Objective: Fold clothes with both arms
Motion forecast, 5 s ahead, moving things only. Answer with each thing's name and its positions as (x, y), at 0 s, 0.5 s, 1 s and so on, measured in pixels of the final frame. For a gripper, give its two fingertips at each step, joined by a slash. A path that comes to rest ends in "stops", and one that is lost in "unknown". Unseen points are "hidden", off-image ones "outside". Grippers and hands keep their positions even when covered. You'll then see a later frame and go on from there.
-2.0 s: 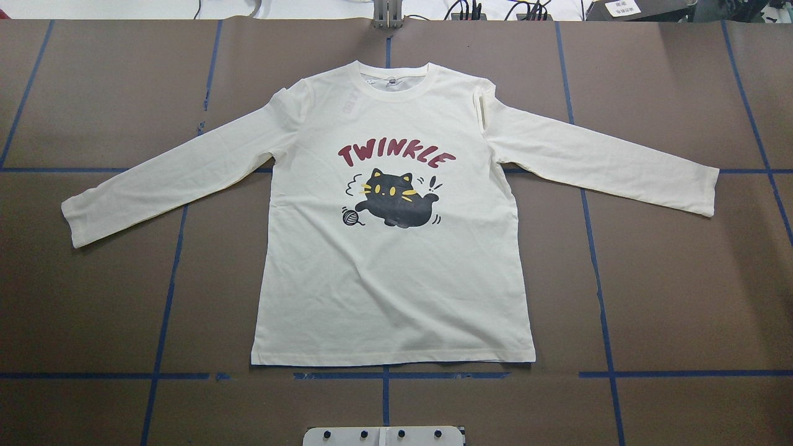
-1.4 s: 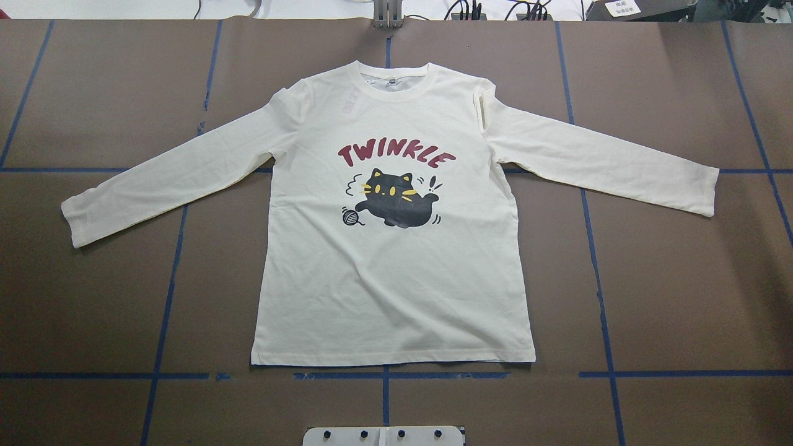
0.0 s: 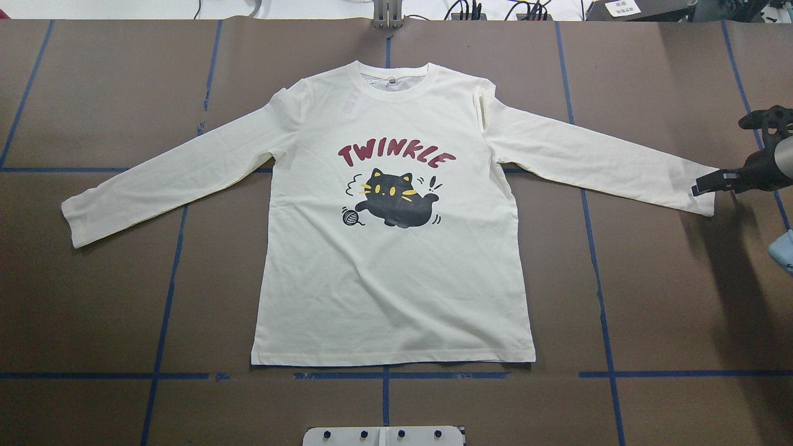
cream long-sleeve shirt with cat print: (390, 211) (390, 211) (390, 211) (390, 210) (390, 210) (386, 210) (379, 211) (371, 213) stops
robot's right gripper: (695, 192)/(734, 190) (696, 194)/(732, 192) (695, 194)/(723, 193) (703, 192)/(706, 192) (696, 178)/(696, 178) (652, 136)/(652, 136) (532, 71)/(533, 71) (334, 93)/(335, 93) (295, 162)/(296, 162) (289, 172)/(290, 173) (240, 178)/(273, 181)

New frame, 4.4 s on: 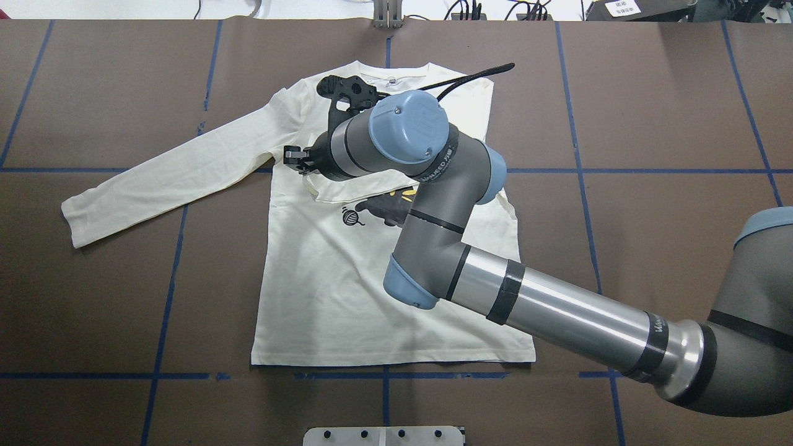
robot's left gripper: outside outside outside outside outside/(39, 192) (32, 223)/(74, 204) (49, 223)/(91, 208) (47, 223)/(88, 211) (59, 220)/(86, 212) (66, 218)/(83, 213) (81, 213)/(82, 213)
robot's right gripper: (300, 170)/(301, 170) (246, 177)/(271, 180) (247, 171)/(298, 177) (371, 138)/(422, 143) (521, 123)/(570, 121) (563, 121)/(611, 119) stops

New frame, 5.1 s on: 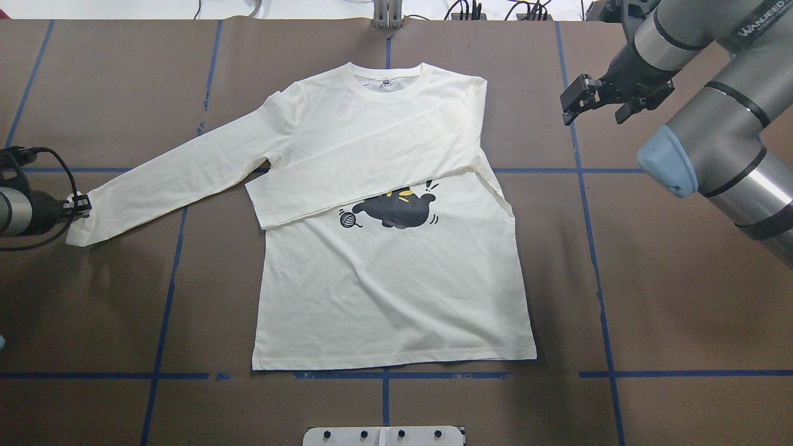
cream long-sleeve shirt with cat print: (367, 216) (372, 217) (384, 219) (388, 221) stops
robot's left gripper: (82, 213)/(84, 212) (110, 179)/(112, 179) (211, 101)/(213, 100) (328, 51)/(330, 50) (402, 98)/(404, 98) (468, 126)/(469, 125) (487, 157)/(510, 146) (447, 156)/(493, 138) (328, 158)/(377, 152) (234, 172)/(289, 173) (223, 178)/(281, 179)
robot's right gripper: (567, 122)/(615, 121) (592, 136)/(639, 135) (640, 152)/(687, 153) (651, 155)/(699, 157) (652, 156)/(699, 158) (651, 156)/(699, 158) (647, 154)/(694, 156) (634, 156)/(681, 159) (564, 209)/(610, 216) (529, 298)/(574, 306) (511, 352)/(557, 359)

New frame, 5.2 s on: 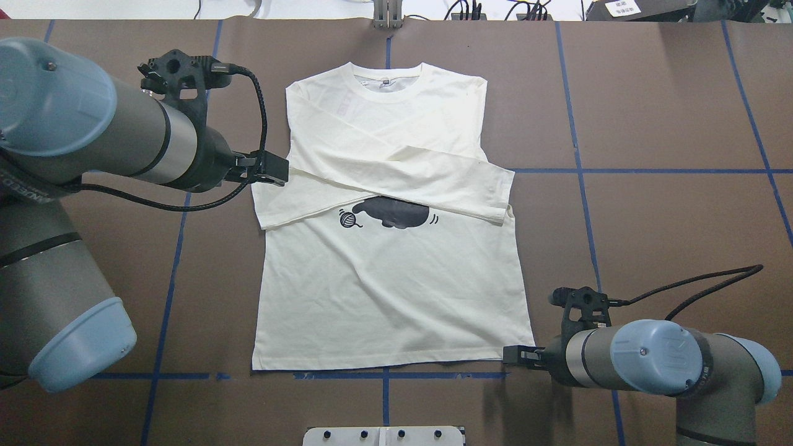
robot's left gripper: (223, 178)/(280, 179) (220, 179)/(277, 180) (218, 179)/(275, 180) (215, 181)/(272, 182) (214, 192)/(270, 190) (235, 293)/(285, 277) (245, 357)/(290, 338) (242, 361)/(280, 345) (247, 360)/(276, 347) (250, 358)/(272, 349) (261, 354)/(262, 354)
robot's right gripper: (510, 357)/(554, 363) (516, 355)/(542, 359) (520, 346)/(537, 349) (526, 347)/(527, 347) (522, 343)/(523, 343) (517, 336)/(518, 337) (514, 332)/(515, 332) (515, 327)/(516, 328) (516, 325)/(518, 325) (518, 320)/(520, 321) (520, 319)/(521, 319)

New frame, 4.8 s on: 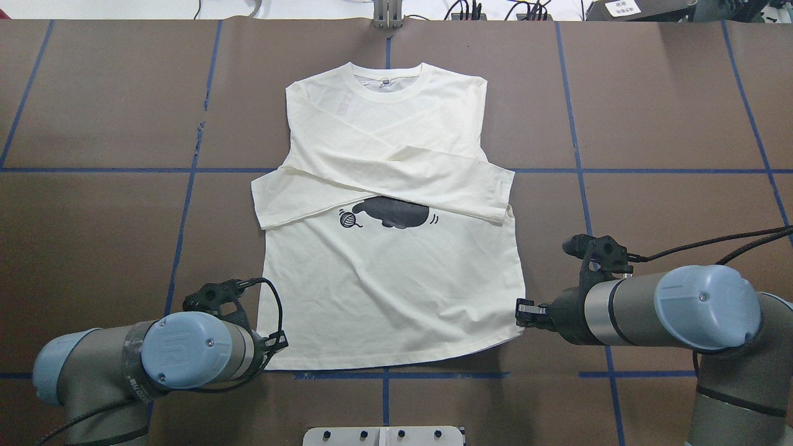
cream long-sleeve shirt with cat print: (388, 221) (388, 221) (388, 221) (388, 221) (388, 221) (388, 221) (388, 221) (388, 221) (384, 226) (382, 271) (378, 291)
robot's left gripper: (258, 355)/(265, 352) (260, 353)/(260, 353) (236, 357)/(236, 357) (239, 365)/(254, 360) (234, 367)/(280, 352) (233, 367)/(278, 352) (248, 363)/(268, 357) (256, 360)/(257, 360) (239, 361)/(240, 361) (222, 407)/(223, 407) (222, 445)/(223, 445)
robot's right gripper: (519, 319)/(520, 320) (521, 319)/(522, 320) (526, 321)/(527, 321) (526, 322)/(527, 322) (525, 321)/(526, 321) (525, 320)/(526, 321) (525, 319)/(526, 319) (525, 319)/(526, 319) (530, 324)/(531, 324) (551, 373)/(553, 373) (551, 390)/(552, 390)

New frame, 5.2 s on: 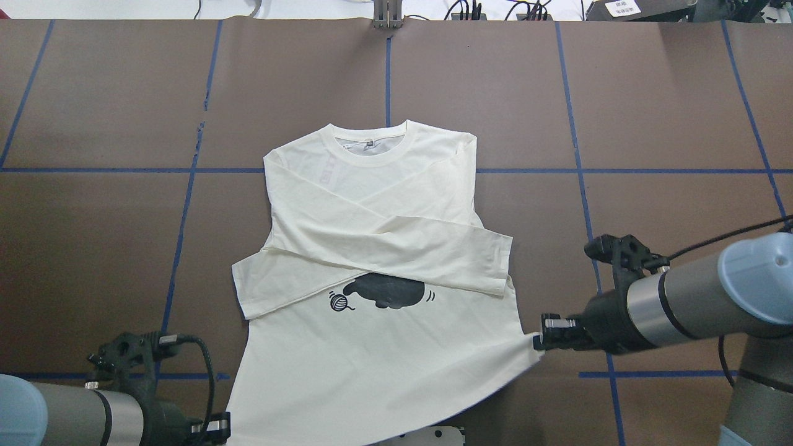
cream long-sleeve shirt with cat print: (375, 291) (374, 255) (373, 220) (371, 199) (371, 197) (372, 199) (372, 199) (372, 199) (372, 199) (376, 202) (384, 206)
robot's left gripper: (222, 436)/(223, 436) (237, 300)/(238, 300) (231, 189)/(232, 189) (230, 148)/(231, 148) (229, 148)/(229, 148) (238, 146)/(239, 145) (227, 147)/(254, 136) (218, 145)/(262, 126) (219, 144)/(265, 124) (219, 145)/(265, 125) (223, 150)/(268, 131)
robot's right gripper: (536, 348)/(538, 348) (496, 211)/(497, 211) (487, 130)/(488, 130) (486, 109)/(487, 109) (488, 113)/(489, 114) (479, 118)/(480, 119) (473, 121)/(488, 128) (471, 163)/(509, 178) (473, 219)/(512, 232) (479, 229)/(503, 237) (501, 245)/(502, 246)

